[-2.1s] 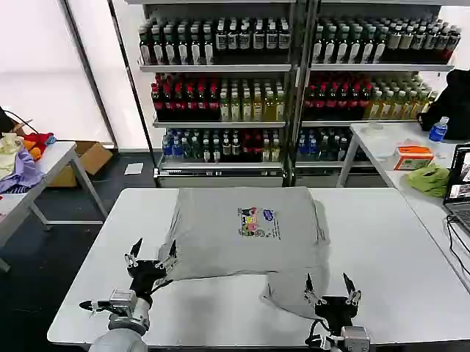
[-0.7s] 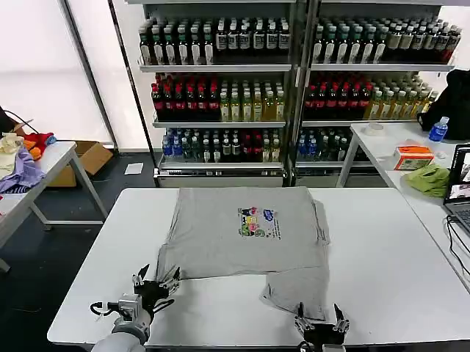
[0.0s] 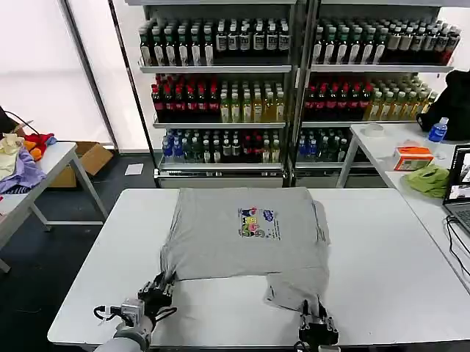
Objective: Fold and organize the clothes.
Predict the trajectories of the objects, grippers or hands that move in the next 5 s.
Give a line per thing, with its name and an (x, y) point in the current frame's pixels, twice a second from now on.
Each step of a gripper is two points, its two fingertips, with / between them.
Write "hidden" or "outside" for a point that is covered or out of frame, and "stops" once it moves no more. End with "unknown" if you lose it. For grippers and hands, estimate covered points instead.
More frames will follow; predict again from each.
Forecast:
gray printed shirt: (251, 241) (250, 241) (248, 232) (247, 223) (245, 216) stops
robot's left gripper: (171, 280)/(171, 280) (173, 277)/(173, 277) (176, 250)/(176, 250) (177, 224)/(177, 224) (178, 215)/(178, 215) (178, 213)/(179, 213) (163, 210)/(185, 212) (155, 216)/(178, 217) (156, 224)/(179, 226) (155, 230)/(177, 232) (166, 236)/(166, 236)
robot's right gripper: (310, 307)/(310, 307) (311, 290)/(311, 290) (324, 253)/(324, 253) (318, 222)/(318, 222) (306, 204)/(306, 204) (305, 202)/(305, 202) (292, 196)/(316, 198) (303, 202)/(328, 206) (315, 223)/(340, 227) (312, 232)/(329, 234) (316, 241)/(316, 241)

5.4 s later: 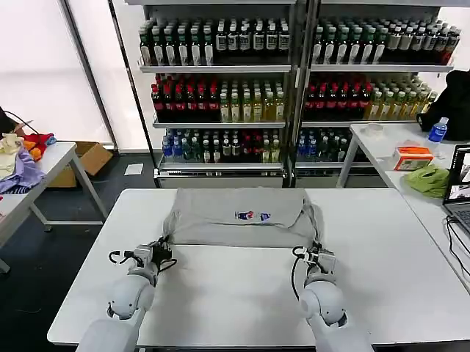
gray printed shirt: (243, 218) (244, 224) (247, 246) (251, 263) (253, 274) (253, 274) (253, 274) (253, 274) (253, 274) (252, 274) (249, 274)
robot's left gripper: (169, 242)/(169, 242) (164, 245)/(164, 245) (156, 270)/(156, 270) (145, 297)/(173, 302) (152, 287)/(183, 293) (162, 234)/(189, 241) (164, 213)/(187, 218) (165, 220)/(186, 224) (167, 225)/(188, 228) (179, 229)/(180, 229) (181, 231)/(181, 231)
robot's right gripper: (318, 248)/(318, 248) (323, 248)/(323, 248) (339, 286)/(339, 286) (333, 310)/(364, 314) (358, 279)/(393, 286) (347, 217)/(377, 220) (309, 193)/(334, 192) (298, 194)/(319, 193) (290, 205)/(310, 204) (294, 210)/(301, 210) (299, 219)/(299, 219)

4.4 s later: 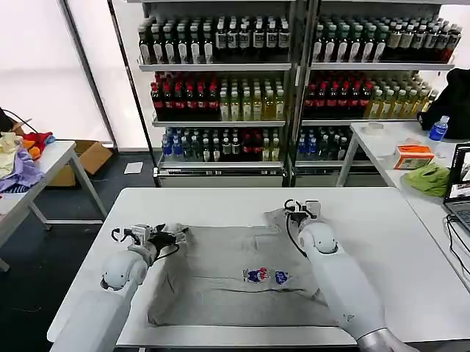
gray printed shirt: (253, 274) (250, 274) (248, 272) (247, 270) (246, 273) (245, 283) (248, 289) stops
robot's left gripper: (176, 227)/(182, 228) (180, 231)/(180, 231) (183, 228)/(183, 228) (179, 214)/(179, 214) (177, 222)/(177, 222) (180, 239)/(180, 239) (179, 253)/(179, 253) (179, 258)/(179, 258) (177, 261)/(177, 261) (165, 264)/(188, 272) (156, 254)/(181, 261)
robot's right gripper: (288, 209)/(308, 208) (298, 218)/(298, 218) (300, 216)/(300, 216) (301, 198)/(301, 198) (304, 213)/(304, 213) (328, 248)/(328, 248) (334, 268)/(334, 268) (334, 277)/(334, 277) (331, 280)/(331, 280) (317, 280)/(344, 283) (326, 266)/(354, 269)

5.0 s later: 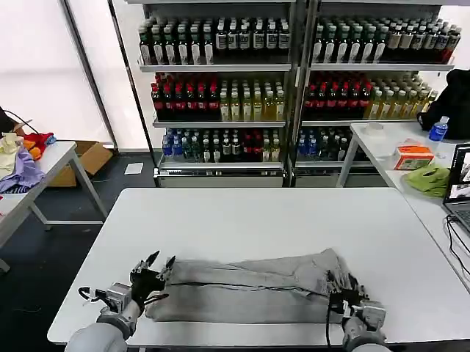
gray printed shirt: (248, 290) (248, 290) (249, 290) (225, 286) (202, 282) (105, 270) (131, 272) (148, 272) stops
robot's left gripper: (156, 254)/(181, 261) (152, 260)/(178, 263) (167, 273)/(173, 273) (171, 282)/(171, 282) (129, 267)/(129, 267) (30, 238)/(30, 238) (93, 243)/(93, 243) (165, 249)/(165, 249) (172, 247)/(196, 253) (192, 240)/(215, 240) (126, 227)/(150, 223)
robot's right gripper: (326, 266)/(354, 269) (340, 240)/(372, 244) (342, 235)/(374, 239) (346, 229)/(378, 234) (343, 224)/(376, 228) (335, 222)/(367, 226) (336, 226)/(368, 231) (342, 234)/(375, 239) (344, 240)/(377, 246) (336, 240)/(368, 245) (323, 237)/(354, 241)

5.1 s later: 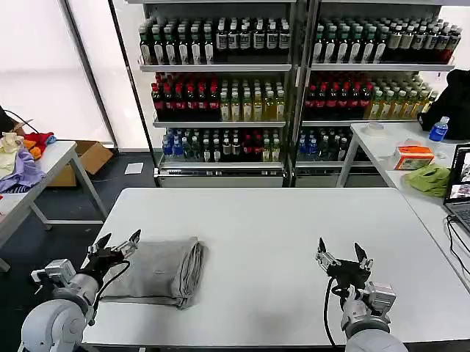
gray printed shirt: (151, 273) (151, 273) (153, 273) (146, 272) (114, 265) (98, 257) (142, 252) (179, 264) (189, 268) stops
robot's left gripper: (118, 232)/(142, 228) (107, 253)/(131, 250) (122, 264)/(122, 264) (124, 267)/(124, 267) (86, 252)/(86, 252) (55, 236)/(55, 236) (155, 238)/(155, 238) (199, 240)/(225, 245) (196, 231)/(221, 235) (135, 228)/(163, 230) (113, 228)/(142, 229)
robot's right gripper: (321, 237)/(351, 241) (317, 241)/(347, 244) (317, 242)/(347, 245) (315, 241)/(345, 245) (314, 239)/(344, 242) (315, 239)/(344, 243) (321, 245)/(351, 249) (322, 251)/(352, 256) (293, 252)/(320, 256) (242, 250)/(265, 253) (220, 252)/(229, 254)

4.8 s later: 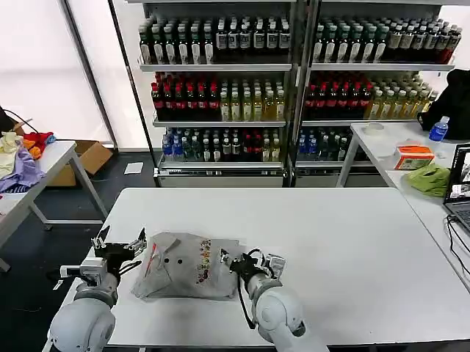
gray printed shirt: (189, 268) (187, 268) (216, 263) (257, 251) (280, 244) stops
robot's left gripper: (117, 227)/(146, 229) (110, 230)/(140, 231) (113, 232)/(142, 232) (121, 234)/(150, 234) (123, 237)/(151, 237) (128, 242)/(157, 242) (130, 244)/(158, 245) (128, 242)/(156, 242) (123, 225)/(153, 224) (122, 222)/(152, 223) (123, 220)/(153, 221)
robot's right gripper: (222, 249)/(243, 252) (222, 256)/(222, 256) (237, 255)/(237, 255) (291, 238)/(291, 238) (309, 218)/(333, 217) (299, 232)/(323, 231) (295, 247)/(318, 249) (300, 252)/(324, 256) (350, 218)/(381, 221) (359, 217)/(391, 219) (363, 219)/(397, 221)

